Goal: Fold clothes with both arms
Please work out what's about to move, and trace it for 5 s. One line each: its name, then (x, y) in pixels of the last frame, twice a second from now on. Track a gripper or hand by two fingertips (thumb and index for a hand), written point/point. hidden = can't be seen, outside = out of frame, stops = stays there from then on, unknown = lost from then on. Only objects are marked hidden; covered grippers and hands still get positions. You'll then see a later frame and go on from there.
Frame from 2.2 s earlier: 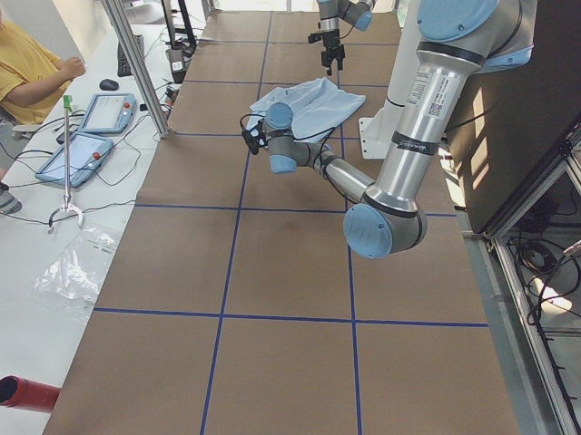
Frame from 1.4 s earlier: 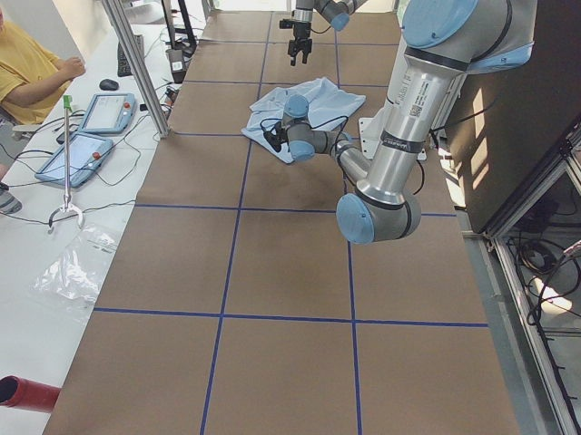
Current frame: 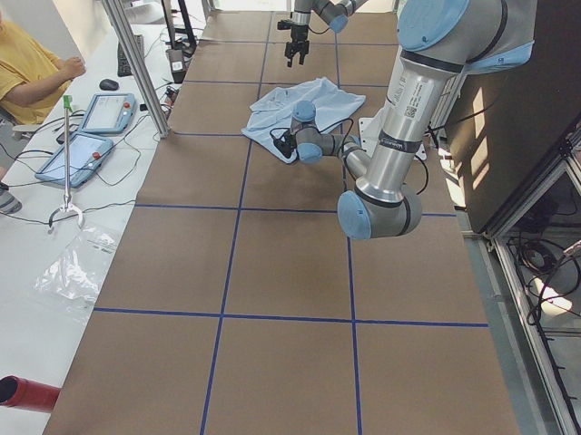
light blue shirt: (300, 114) (295, 118) (289, 122) (283, 125) (280, 127) (280, 128) (280, 130) (280, 130) (281, 129) (284, 127) (285, 126)
robot's left gripper: (298, 159)/(291, 152) (286, 154)/(286, 154) (249, 152)/(249, 152) (225, 145)/(225, 144) (227, 145)/(223, 136) (236, 143)/(233, 135) (239, 145)/(236, 136) (241, 144)/(238, 136) (241, 143)/(238, 135) (241, 141)/(238, 132) (241, 138)/(238, 129)
robot's right gripper: (290, 68)/(300, 66) (289, 69)/(300, 67) (288, 69)/(298, 67) (287, 76)/(297, 74) (295, 95)/(303, 92) (313, 111)/(314, 102) (320, 118)/(312, 105) (320, 118)/(311, 104) (318, 113)/(309, 99) (317, 97)/(309, 84) (316, 89)/(308, 75)

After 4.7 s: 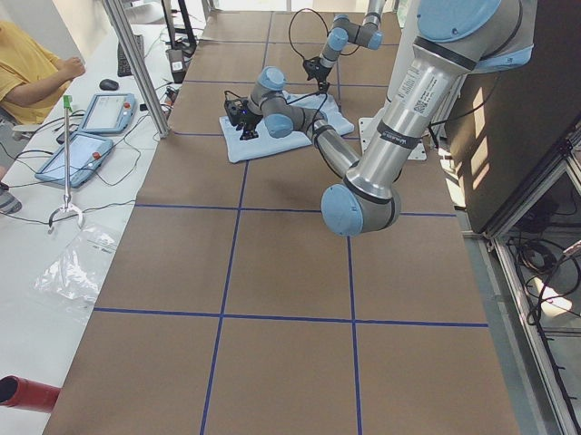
robot's left gripper: (242, 139)/(238, 130) (241, 137)/(237, 128) (241, 135)/(238, 126) (242, 132)/(238, 123) (243, 132)/(239, 123) (243, 131)/(239, 122) (243, 131)/(239, 122) (243, 130)/(239, 121) (243, 129)/(240, 120) (248, 128)/(244, 119) (274, 130)/(269, 121)
robot's right gripper: (317, 94)/(308, 81) (317, 85)/(309, 72) (315, 84)/(308, 72) (312, 89)/(311, 79) (312, 91)/(320, 86) (317, 95)/(327, 91) (319, 97)/(329, 93) (320, 98)/(327, 95) (325, 98)/(325, 98) (331, 100)/(331, 100) (337, 105)/(337, 105)

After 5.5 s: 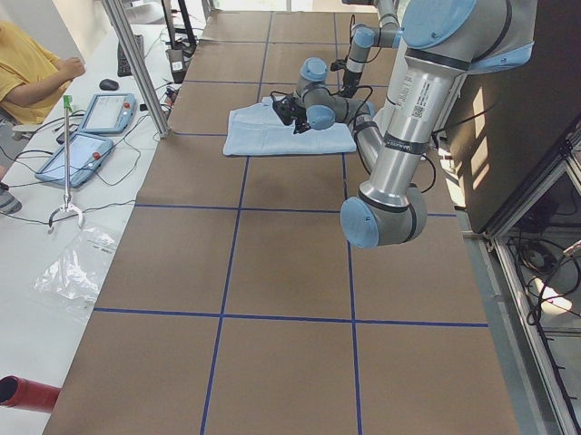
light blue shirt: (289, 128) (289, 128) (289, 128) (289, 128) (289, 128) (289, 128) (289, 128) (288, 128) (284, 127) (280, 126) (276, 125)
robot's left gripper: (298, 134)/(292, 127) (330, 143)/(324, 136) (349, 148)/(342, 141) (356, 151)/(349, 144) (357, 151)/(350, 144) (357, 151)/(350, 145) (356, 151)/(351, 145) (353, 147)/(353, 146) (345, 133)/(345, 133) (319, 121)/(319, 121) (298, 115)/(298, 115)
robot's right gripper: (342, 109)/(342, 109) (342, 108)/(342, 108) (342, 108)/(342, 108) (342, 107)/(343, 107) (342, 107)/(342, 107) (343, 107)/(343, 107) (343, 107)/(343, 107) (343, 107)/(343, 107) (339, 101)/(339, 101) (324, 90)/(324, 90) (307, 86)/(307, 86)

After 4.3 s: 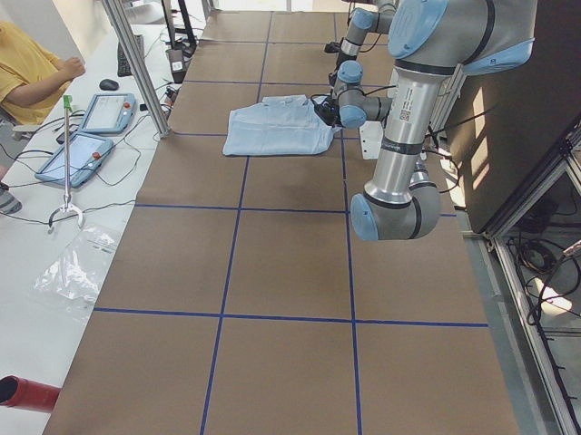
light blue shirt: (281, 126) (278, 126) (274, 125) (269, 125) (264, 125) (260, 125) stops
robot's left gripper: (329, 125)/(329, 125) (307, 116)/(307, 116) (285, 115)/(285, 115) (263, 116)/(263, 116) (244, 126)/(244, 126) (234, 133)/(233, 133) (226, 139)/(226, 139) (225, 143)/(225, 142) (220, 150)/(217, 143) (217, 168)/(216, 160) (203, 201)/(206, 192)
robot's right gripper: (330, 94)/(330, 94) (314, 88)/(314, 88) (293, 83)/(293, 83) (266, 86)/(266, 86) (244, 92)/(244, 92) (235, 98)/(235, 98) (231, 102)/(231, 102) (230, 104)/(231, 103) (222, 100)/(231, 95) (230, 85)/(240, 78) (244, 60)/(249, 53)

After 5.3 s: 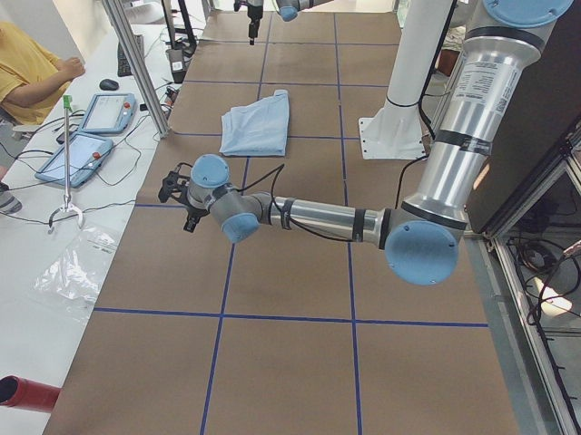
human hand on the left: (77, 60)/(83, 66) (77, 60)/(83, 66) (77, 60)/(83, 66) (77, 60)/(83, 66) (77, 60)/(83, 66) (77, 60)/(83, 66) (77, 60)/(83, 66) (77, 60)/(83, 66) (71, 57)/(77, 62) (47, 43)/(50, 42) (24, 29)/(23, 24)
human hand on the right: (74, 61)/(79, 70) (74, 61)/(79, 70) (74, 61)/(79, 70) (74, 61)/(79, 70) (74, 61)/(79, 70) (74, 61)/(79, 70) (74, 61)/(79, 70) (74, 61)/(79, 70) (74, 62)/(79, 70) (75, 68)/(79, 73) (76, 73)/(80, 76)
robot's left gripper: (191, 228)/(197, 214) (204, 284)/(217, 259) (215, 292)/(230, 263) (213, 295)/(228, 266) (226, 293)/(240, 264) (231, 293)/(245, 264) (238, 300)/(251, 271) (241, 303)/(253, 274) (230, 296)/(240, 267) stops
robot's right gripper: (253, 46)/(256, 39) (266, 23)/(267, 17) (276, 17)/(276, 11) (282, 14)/(281, 7) (284, 14)/(283, 6) (284, 14)/(283, 7) (286, 15)/(285, 7) stops

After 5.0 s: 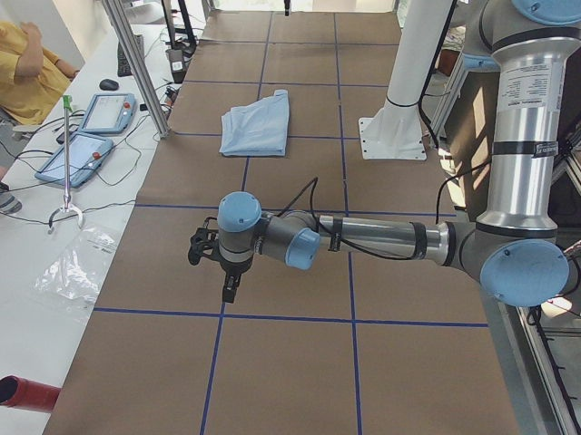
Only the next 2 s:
human hand on the left: (24, 29)/(23, 24) (38, 45)/(42, 44) (34, 45)/(39, 44) (17, 35)/(21, 31) (3, 26)/(5, 19)

